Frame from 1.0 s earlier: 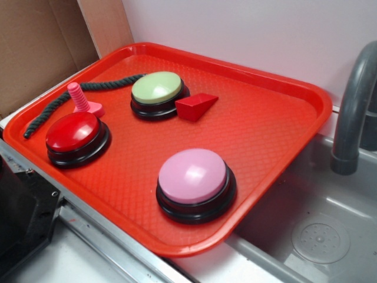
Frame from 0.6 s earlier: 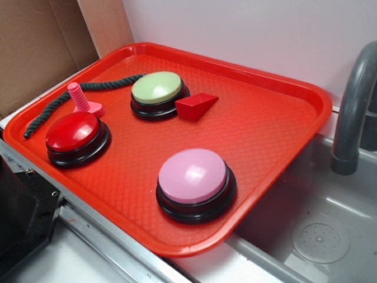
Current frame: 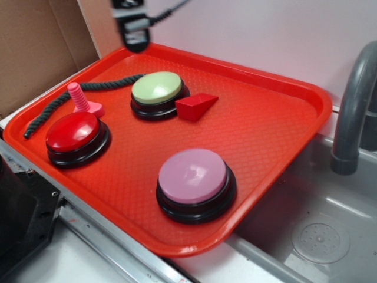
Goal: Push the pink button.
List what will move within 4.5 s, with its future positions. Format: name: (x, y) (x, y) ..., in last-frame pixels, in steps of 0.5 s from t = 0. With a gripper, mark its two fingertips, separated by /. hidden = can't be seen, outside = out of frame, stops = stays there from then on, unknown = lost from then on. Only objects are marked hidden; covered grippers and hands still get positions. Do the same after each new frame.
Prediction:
robot's right gripper: (135, 28)/(145, 50) (200, 50)/(186, 80) (219, 70)/(220, 107) (219, 96)/(231, 136) (211, 139)/(240, 183) (154, 173)/(169, 217) (178, 150)/(188, 190) (208, 133)/(220, 171) (195, 79)/(204, 118) (191, 71)/(202, 110)

